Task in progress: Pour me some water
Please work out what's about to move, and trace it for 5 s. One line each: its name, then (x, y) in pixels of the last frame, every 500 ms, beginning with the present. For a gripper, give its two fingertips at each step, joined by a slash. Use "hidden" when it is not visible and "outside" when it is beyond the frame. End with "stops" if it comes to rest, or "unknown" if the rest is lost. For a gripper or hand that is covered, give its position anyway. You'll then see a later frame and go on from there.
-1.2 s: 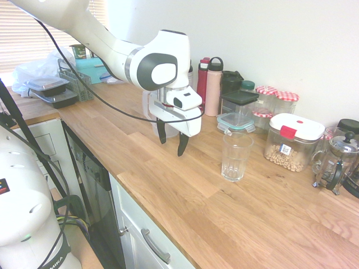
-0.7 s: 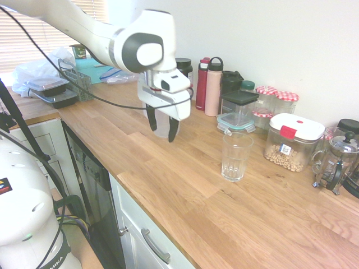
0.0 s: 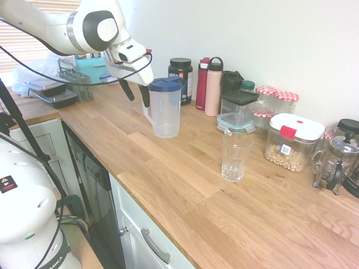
clear pitcher with blue lid: (164, 106) (164, 106) (165, 106) (165, 104) (158, 94) (165, 123) (174, 157) (226, 169) (254, 155) (251, 153) (250, 158)
gripper: (147, 103)/(132, 97) (156, 104)/(143, 99) (157, 105)/(149, 101) (153, 102)/(152, 102) (146, 90)/(145, 90) (137, 101)/(135, 100) (168, 153)/(164, 152) (233, 157)/(228, 157) (259, 125)/(254, 126) (254, 123)/(250, 123) (252, 129)/(248, 130)

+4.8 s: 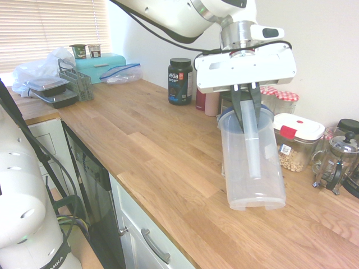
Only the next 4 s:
clear pitcher with blue lid: (251, 157) (249, 160) (230, 138) (183, 136) (154, 117) (161, 98) (164, 99) (167, 102) (170, 104)
gripper: (253, 123)/(249, 124) (250, 129)/(247, 129) (234, 110)/(230, 110) (175, 129)/(172, 129) (143, 107)/(140, 106) (150, 97)/(149, 97) (159, 103)/(157, 102) (159, 103)/(158, 103) (157, 105)/(149, 103)

